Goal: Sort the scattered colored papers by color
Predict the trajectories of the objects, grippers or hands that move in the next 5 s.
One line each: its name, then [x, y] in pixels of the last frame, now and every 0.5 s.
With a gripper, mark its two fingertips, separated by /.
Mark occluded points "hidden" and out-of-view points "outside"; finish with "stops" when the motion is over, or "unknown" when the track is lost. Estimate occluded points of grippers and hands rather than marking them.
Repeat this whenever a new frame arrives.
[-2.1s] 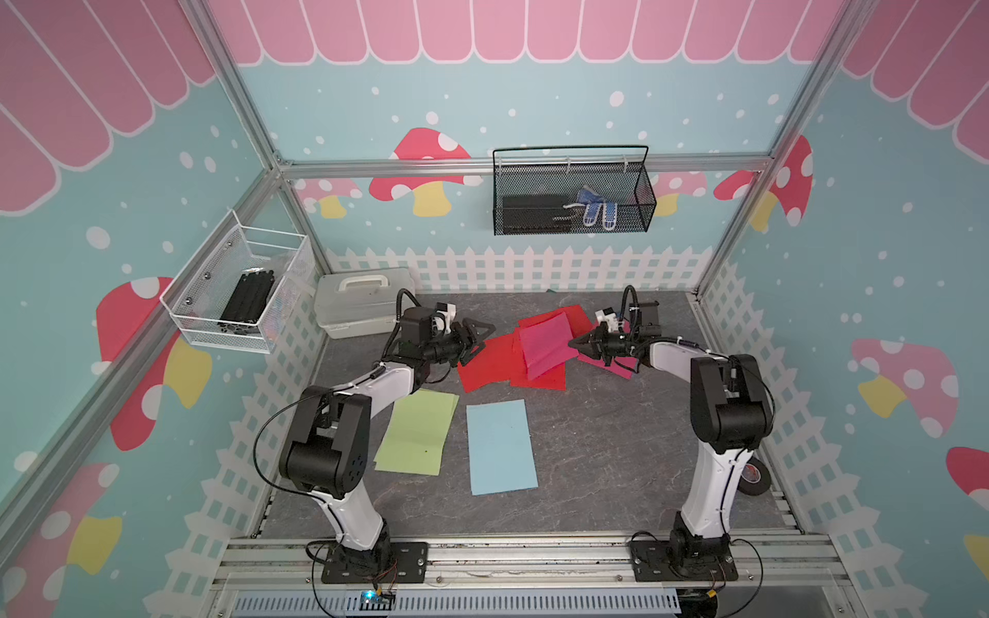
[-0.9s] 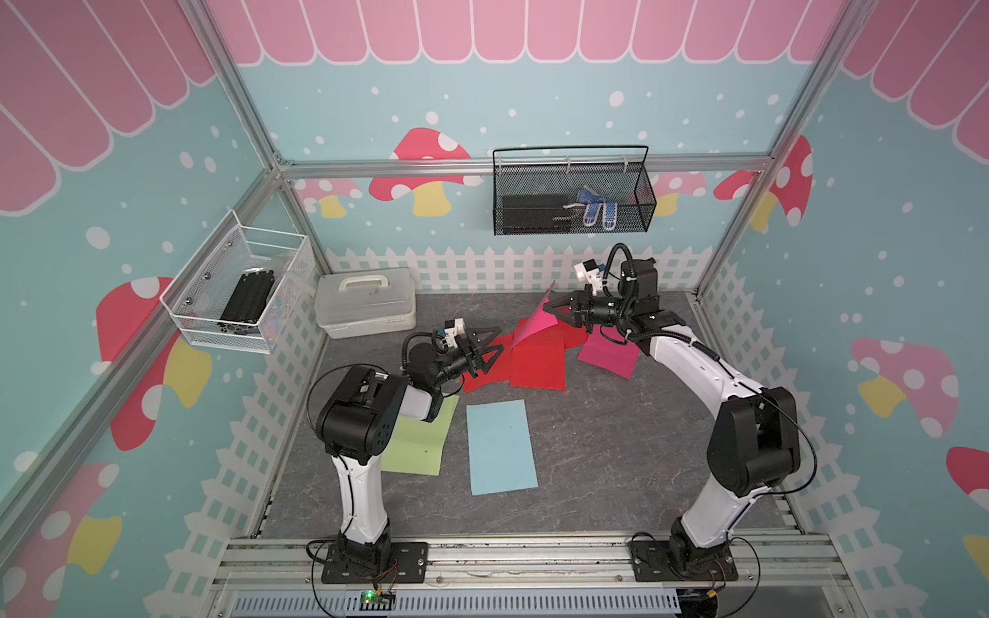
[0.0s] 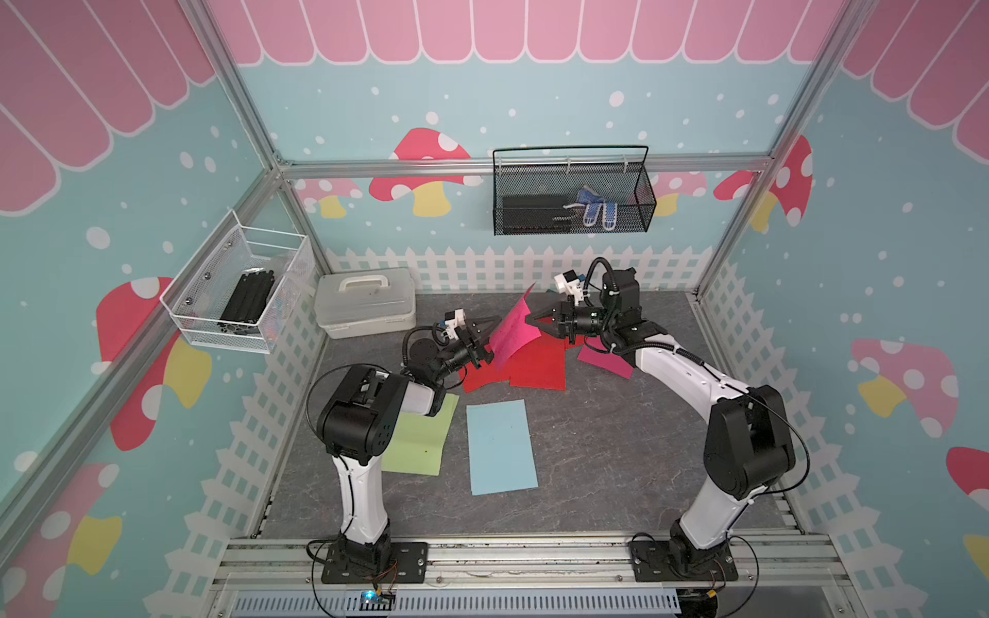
magenta paper sheet: [513, 329] [513, 332] [511, 332] [507, 332] [517, 338] [511, 336] [515, 341] [534, 362] [571, 405] [588, 425] [592, 438]
robot's left gripper: [505, 336]/[500, 319] [505, 333]/[500, 320] [503, 332]/[500, 320] [501, 328]/[498, 318] [500, 327]/[498, 321] [501, 327]/[501, 325] [502, 327]/[502, 327] [535, 339]/[536, 338] [570, 397]/[570, 396] [583, 424]/[584, 424] [579, 434]/[581, 433]
robot's right gripper: [526, 318]/[526, 319] [531, 320]/[531, 320] [533, 333]/[533, 333] [538, 336]/[538, 336] [544, 333]/[544, 333] [543, 339]/[543, 339] [543, 338]/[549, 345] [576, 336]/[589, 341] [583, 356]/[598, 360] [583, 364]/[599, 368] [582, 365]/[597, 369]

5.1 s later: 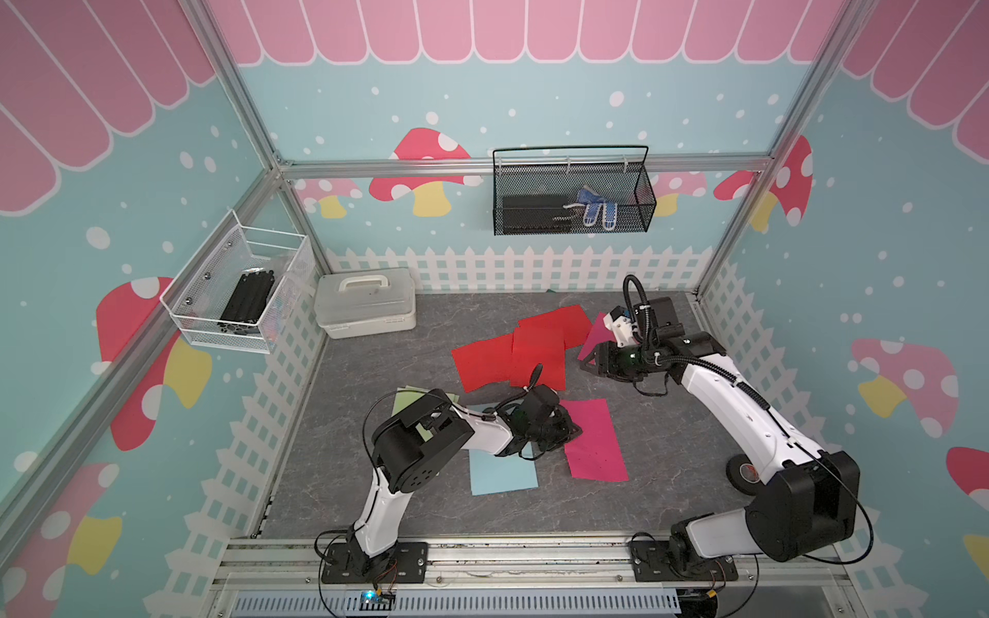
robot's left gripper: [578, 434]/[581, 432] [568, 434]/[576, 430] [563, 436]/[573, 432] [560, 434]/[573, 430] [551, 435]/[569, 430] [540, 427]/[559, 423] [517, 404]/[554, 396] [490, 392]/[528, 383] [477, 382]/[515, 373] [469, 382]/[508, 373] [455, 380]/[493, 369]
robot's right gripper: [582, 365]/[597, 369] [581, 365]/[596, 369] [580, 366]/[595, 370] [580, 368]/[594, 372] [580, 368]/[594, 371] [579, 368]/[593, 372] [578, 365]/[592, 370] [573, 362]/[591, 368] [570, 353]/[589, 359] [578, 347]/[598, 354] [608, 341]/[626, 352]

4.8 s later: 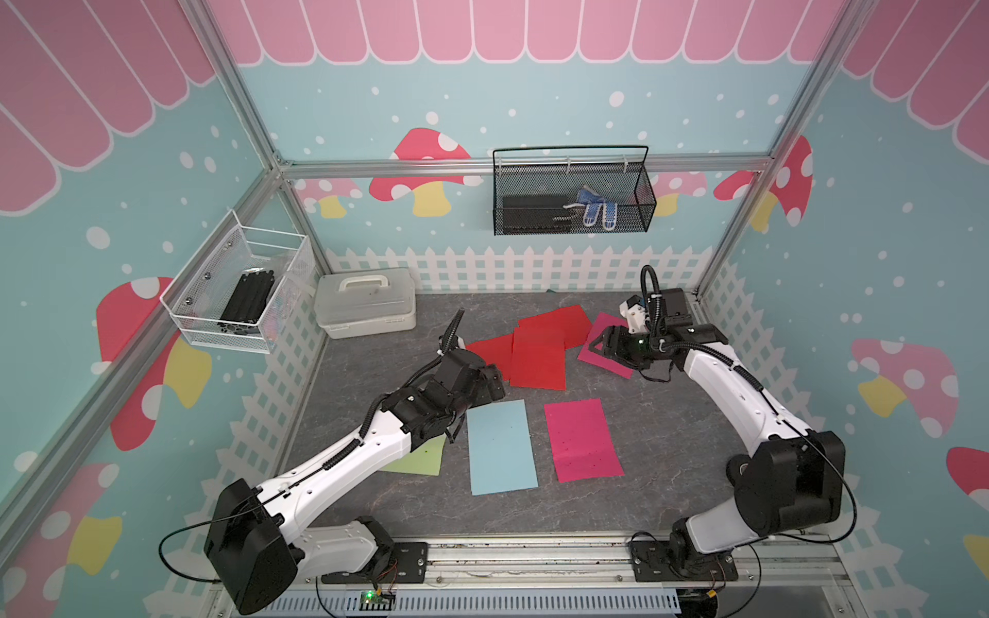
magenta paper sheet: [612, 346] [612, 346] [612, 346] [611, 343] [611, 339] [609, 339] [610, 344] [603, 340] [584, 337] [559, 332] [538, 330]
robot's left gripper: [461, 385]/[500, 374] [457, 379]/[493, 367] [458, 380]/[493, 366] [459, 380]/[493, 366] [459, 380]/[494, 366] [465, 377]/[497, 362] [479, 376]/[505, 359] [502, 372]/[519, 354] [512, 362]/[520, 342] [517, 362]/[519, 340] [517, 356]/[515, 335]
robot's right gripper: [590, 347]/[610, 355] [621, 341]/[636, 355] [624, 371]/[634, 389] [621, 358]/[626, 376] [621, 352]/[624, 367] [622, 361]/[622, 362] [622, 366]/[623, 366] [619, 343]/[619, 344] [594, 332]/[594, 333] [566, 314]/[566, 314] [544, 322]/[544, 322]

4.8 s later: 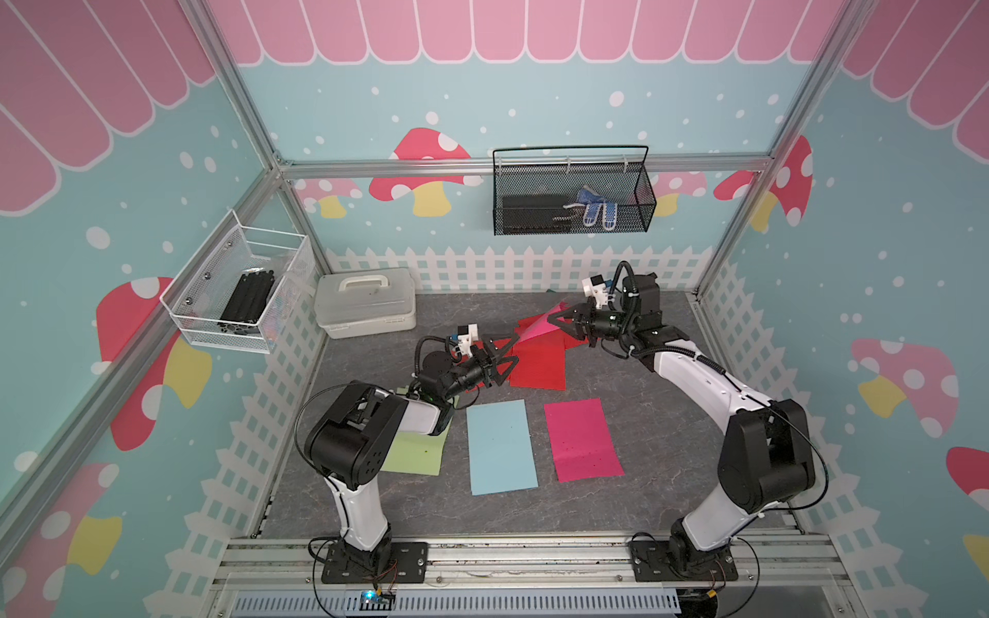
magenta paper sheet: [541, 326] [533, 337] [518, 343] [522, 357] [524, 362] [523, 360] [521, 357] [525, 349] [547, 361] [573, 387] [585, 413]
robot's left gripper: [518, 359]/[518, 337] [517, 356]/[515, 335] [517, 355]/[515, 334] [513, 354]/[511, 333] [512, 350]/[512, 340] [512, 349]/[512, 348] [512, 351]/[512, 350] [515, 345]/[516, 345] [543, 354]/[543, 354] [570, 384]/[571, 383] [585, 410]/[585, 409]
robot's right gripper: [549, 318]/[549, 318] [541, 327]/[541, 327] [539, 352]/[539, 352] [544, 362]/[545, 362] [550, 366]/[550, 366] [551, 366]/[551, 367] [548, 362]/[555, 370] [572, 358]/[586, 369] [617, 366]/[636, 378] [628, 366]/[650, 377] [627, 366]/[649, 377]

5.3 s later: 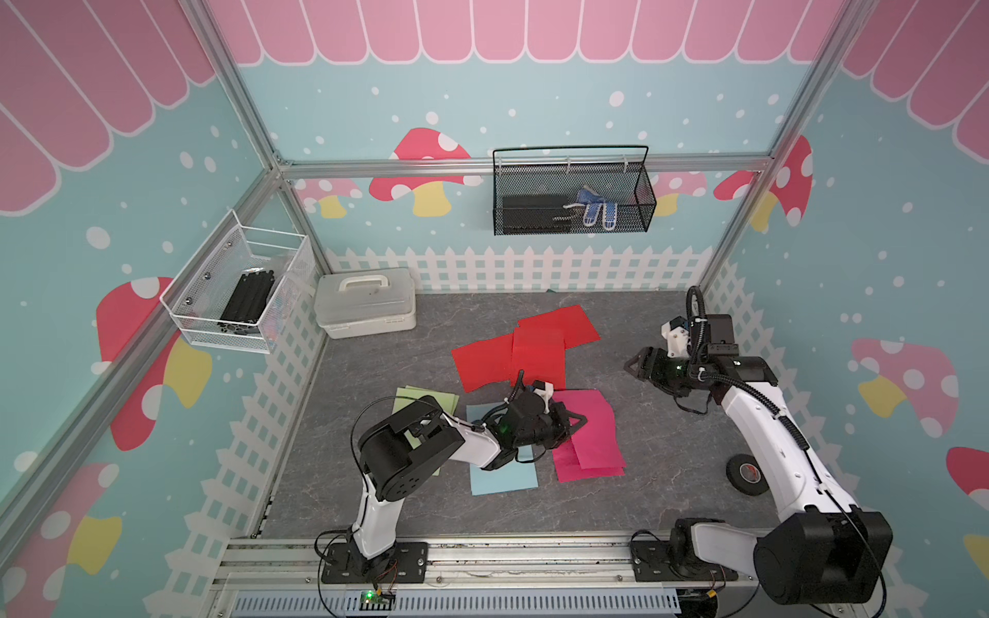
robot's left gripper: [586, 421]/[586, 421] [579, 428]/[579, 427] [569, 442]/[577, 434] [560, 446]/[584, 427] [558, 439]/[587, 423] [547, 443]/[578, 428] [536, 442]/[569, 428] [536, 446]/[570, 433] [543, 445]/[576, 432] stops
robot's right gripper: [626, 366]/[648, 377] [626, 366]/[648, 377] [626, 366]/[648, 377] [625, 369]/[647, 380] [624, 373]/[645, 384] [624, 373]/[645, 384] [629, 400]/[635, 403] [627, 448]/[627, 448] [623, 453]/[623, 453] [616, 457]/[616, 457] [625, 466]/[625, 467]

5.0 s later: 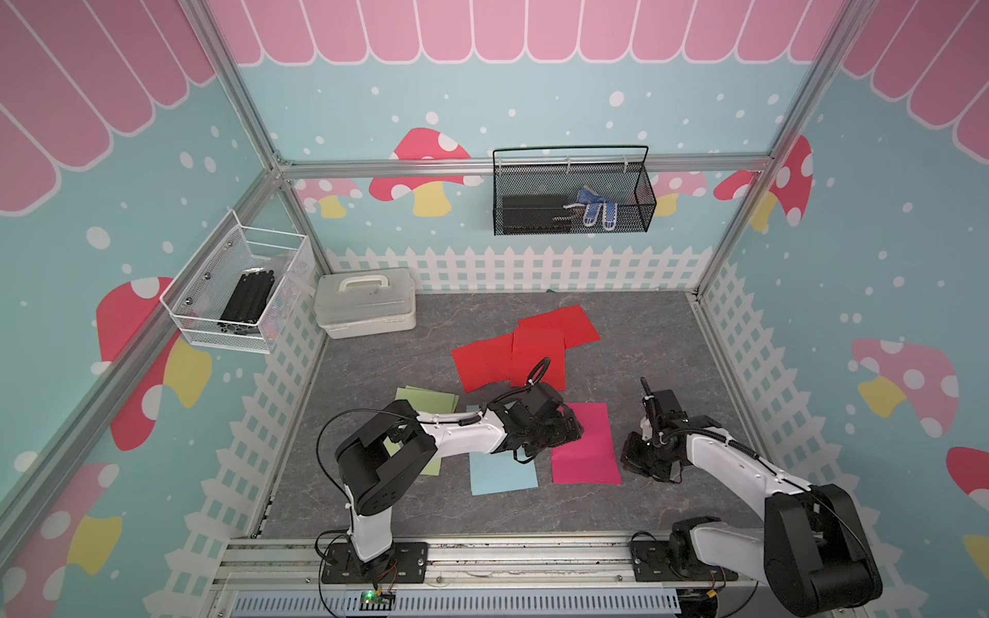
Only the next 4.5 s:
robot's left gripper: [548, 443]/[582, 431] [533, 416]/[570, 408] [483, 366]/[516, 353] [486, 366]/[516, 352] [501, 349]/[525, 334] [501, 349]/[525, 335] [508, 346]/[531, 332] [510, 355]/[533, 340] [512, 358]/[534, 343] [514, 363]/[535, 347]
robot's right gripper: [625, 466]/[625, 467] [636, 448]/[639, 450] [608, 370]/[629, 379] [563, 332]/[577, 341] [560, 328]/[573, 338] [560, 330]/[574, 340] [561, 329]/[574, 339] [561, 336]/[572, 345] [559, 343]/[570, 352] [556, 341]/[566, 350]

